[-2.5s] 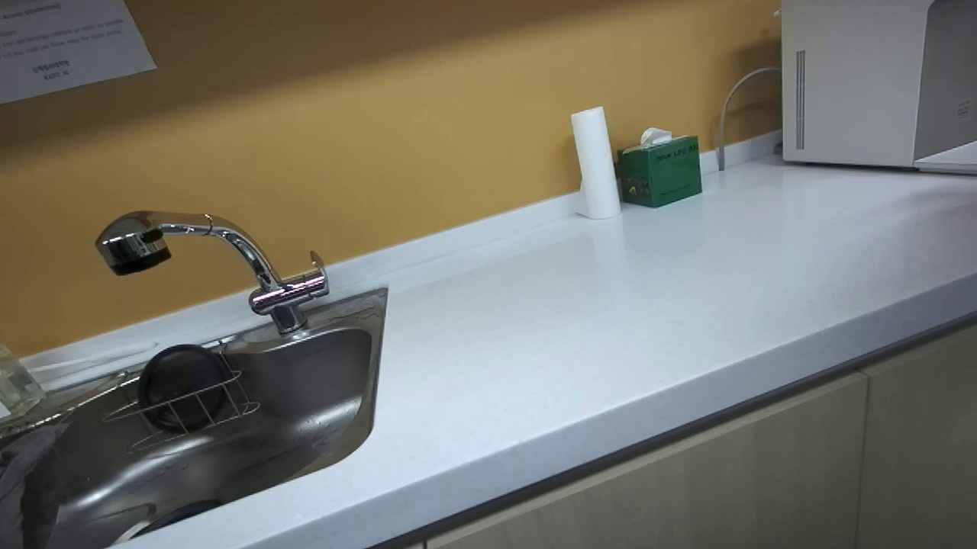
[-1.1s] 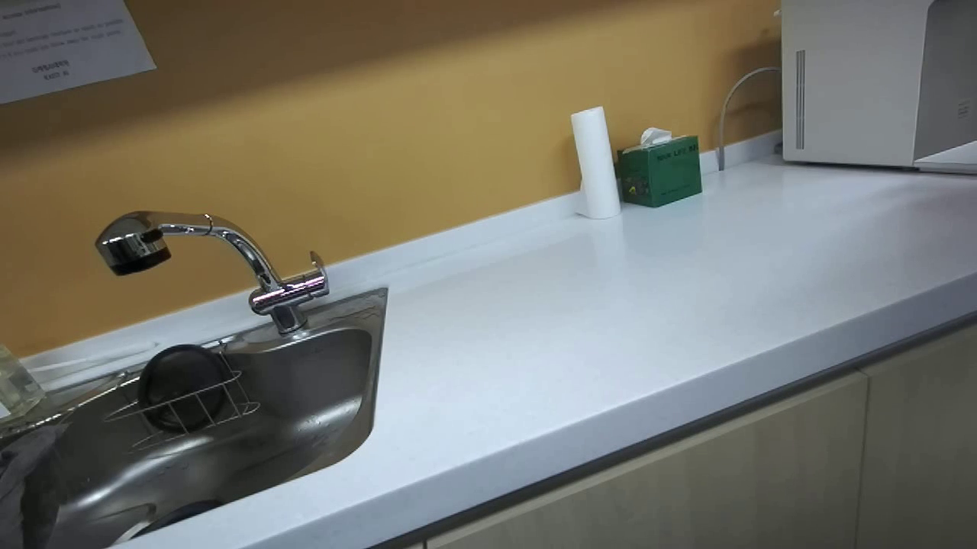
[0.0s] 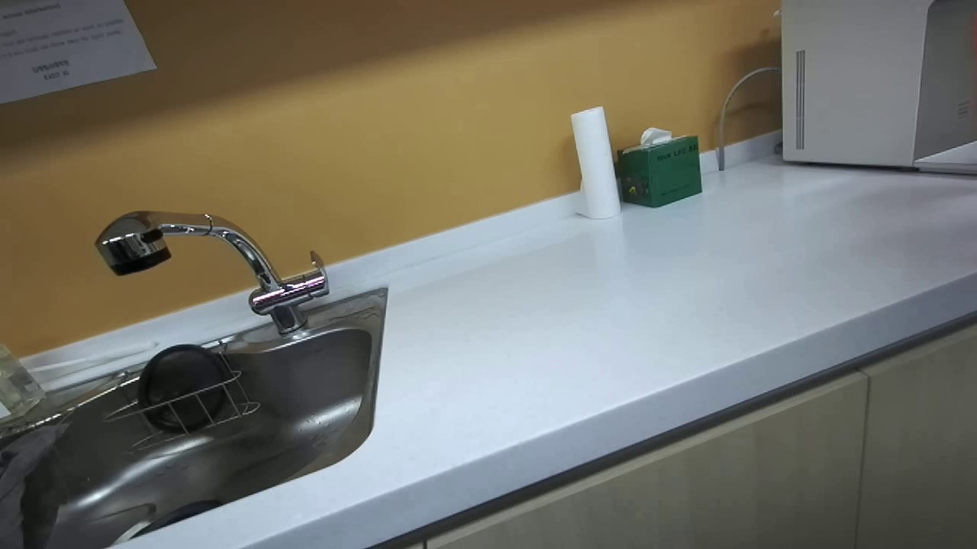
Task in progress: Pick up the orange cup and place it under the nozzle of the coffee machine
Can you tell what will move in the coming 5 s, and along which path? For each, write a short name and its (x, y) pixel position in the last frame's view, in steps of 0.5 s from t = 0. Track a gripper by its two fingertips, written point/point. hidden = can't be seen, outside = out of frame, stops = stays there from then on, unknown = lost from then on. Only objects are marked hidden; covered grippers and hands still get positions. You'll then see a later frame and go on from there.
black robot gripper: outside outside outside outside outside (969, 59)/(975, 50) (965, 63)/(975, 51) (964, 65)/(975, 52) (962, 67)/(975, 54) (963, 75)/(975, 63) (951, 105)/(975, 84)

